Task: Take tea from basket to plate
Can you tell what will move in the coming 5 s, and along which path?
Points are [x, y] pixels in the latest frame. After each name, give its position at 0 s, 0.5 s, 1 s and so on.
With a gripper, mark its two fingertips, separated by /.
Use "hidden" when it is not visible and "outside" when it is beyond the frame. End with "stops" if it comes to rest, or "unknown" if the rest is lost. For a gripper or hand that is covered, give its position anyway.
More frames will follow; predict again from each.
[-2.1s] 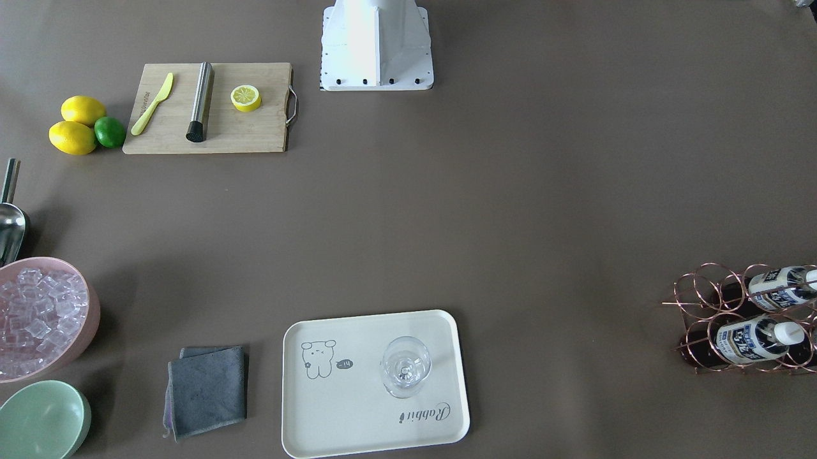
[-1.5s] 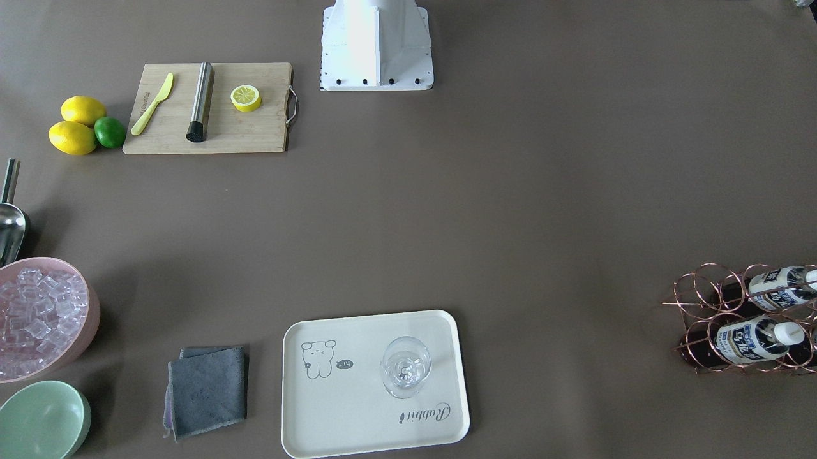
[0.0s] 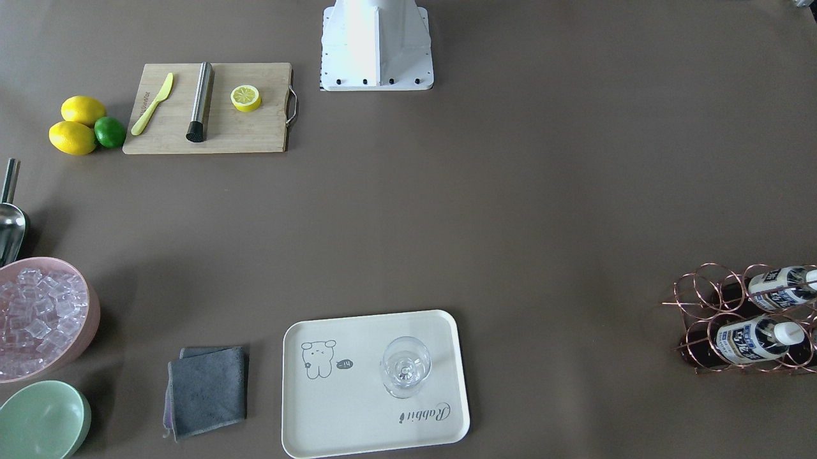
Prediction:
copper wire basket: [761, 317] [761, 317] [761, 317] [761, 317] [761, 313] [761, 308] [761, 303] [752, 281] [717, 256] [620, 231] [523, 206]
white-capped tea bottle: [744, 342] [744, 342] [744, 342] [744, 342] [745, 340] [747, 337] [748, 334] [738, 313] [698, 288] [591, 260] [484, 233]
white-capped tea bottle: [770, 291] [770, 291] [770, 291] [770, 291] [769, 287] [769, 282] [769, 277] [761, 255] [726, 230] [626, 207] [527, 183]
white-capped tea bottle: [812, 349] [812, 349] [812, 349] [812, 349] [812, 342] [812, 332] [812, 322] [811, 301] [780, 278] [679, 254] [578, 229]
robot's left gripper: outside outside outside outside outside outside outside outside outside [724, 171]/[716, 157] [572, 154]/[567, 142]

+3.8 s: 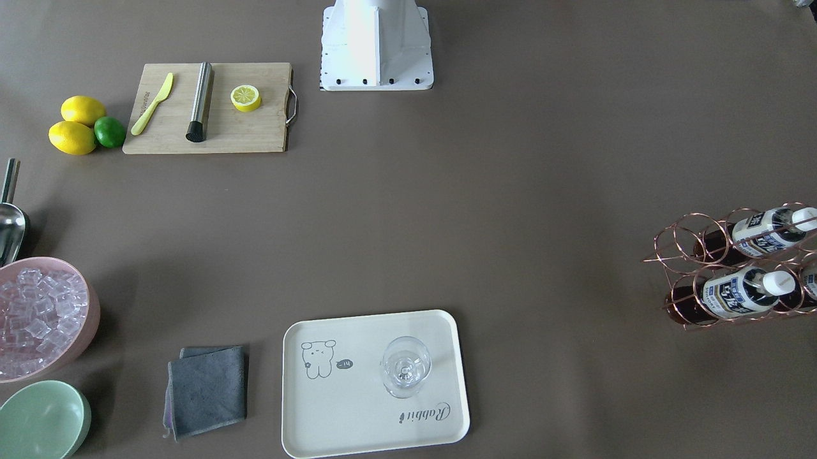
copper wire basket: [746, 264] [649, 239] [552, 213] [462, 190] [444, 186] [425, 183] [410, 180] stops
white-capped tea bottle: [730, 296] [623, 268] [516, 241] [416, 215] [398, 211] [380, 207] [365, 204] stops
white-capped tea bottle: [756, 237] [656, 214] [556, 190] [463, 168] [443, 164] [424, 160] [408, 157] stops
white-capped tea bottle: [811, 286] [710, 261] [609, 237] [514, 214] [494, 207] [475, 201] [458, 195] stops
robot's left gripper: outside [779, 181]/[769, 167] [613, 160]/[607, 147] [501, 136]/[497, 124] [434, 120]/[431, 108] [416, 115]/[413, 104] [413, 134]/[411, 123] [416, 135]/[413, 124] [417, 131]/[414, 120] stops
robot's right gripper: outside outside outside outside outside outside outside [68, 219]/[6, 250] [221, 202]/[172, 241] [310, 173]/[267, 218] [362, 169]/[322, 213]

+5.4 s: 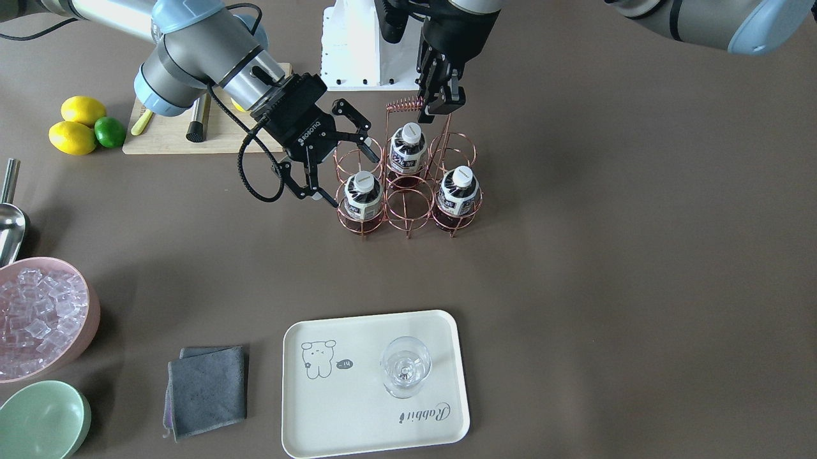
copper wire basket: [408, 176] [408, 176] [408, 177] [407, 177] [407, 177] [407, 177] [407, 177] [410, 177] [439, 180] [468, 182] [555, 203]
white-capped tea bottle: [363, 201] [362, 202] [362, 202] [360, 202] [349, 199] [339, 195] [325, 200] [300, 250] [312, 297] [323, 343] [329, 358]
white-capped tea bottle: [407, 153] [406, 153] [405, 154] [405, 154] [404, 155] [404, 155] [404, 156] [409, 156] [438, 158] [466, 160] [554, 178]
white-capped tea bottle: [457, 196] [457, 196] [456, 195] [456, 195] [456, 195] [456, 195] [456, 195] [460, 197] [492, 200] [524, 204] [619, 223]
robot's left gripper: [422, 127]/[420, 116] [423, 128]/[420, 116] [423, 128]/[420, 117] [423, 128]/[420, 117] [423, 128]/[420, 117] [423, 128]/[420, 117] [423, 128]/[420, 116] [425, 126]/[422, 115] [439, 122]/[436, 111] [503, 118]/[498, 107] [629, 136]/[620, 124]
robot's right gripper: [377, 162]/[339, 203] [379, 161]/[342, 202] [375, 173]/[349, 201] [375, 182]/[359, 198] [362, 161]/[347, 176] [348, 151]/[331, 168] [324, 152]/[302, 171] [297, 216]/[273, 234] [304, 301]/[281, 319] [327, 330]/[307, 346] [336, 336]/[317, 352]

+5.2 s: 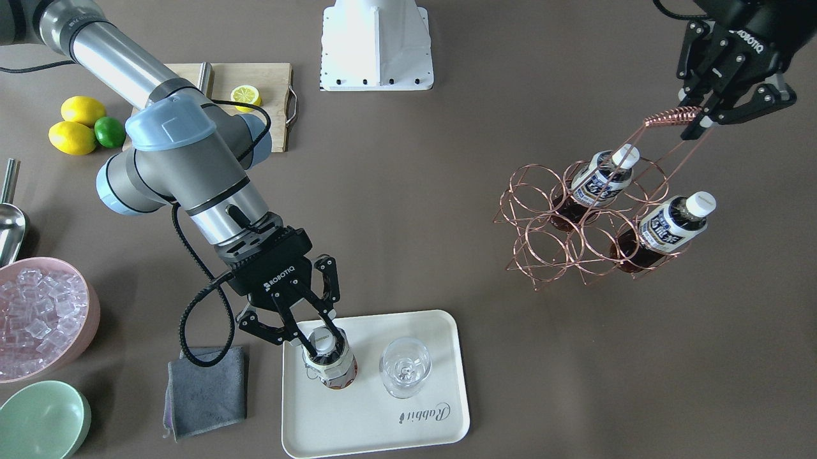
copper wire basket: [595, 213] [649, 240] [703, 267] [754, 293] [759, 302] [764, 312] [768, 320] stops
white-capped tea bottle: [594, 187] [653, 213] [712, 239] [766, 263] [772, 274] [778, 284] [782, 293] stops
white-capped tea bottle: [663, 232] [711, 261] [760, 291] [804, 318] [807, 328] [810, 338] [812, 347] stops
robot's left gripper: [676, 142]/[667, 129] [804, 174]/[792, 160] outside outside outside outside outside outside outside outside outside
robot's right gripper: [337, 336]/[317, 352] [333, 337]/[314, 353] [335, 331]/[297, 360] [333, 323]/[276, 368] [263, 289]/[194, 328] [129, 256]/[45, 274] [50, 241]/outside outside outside outside outside

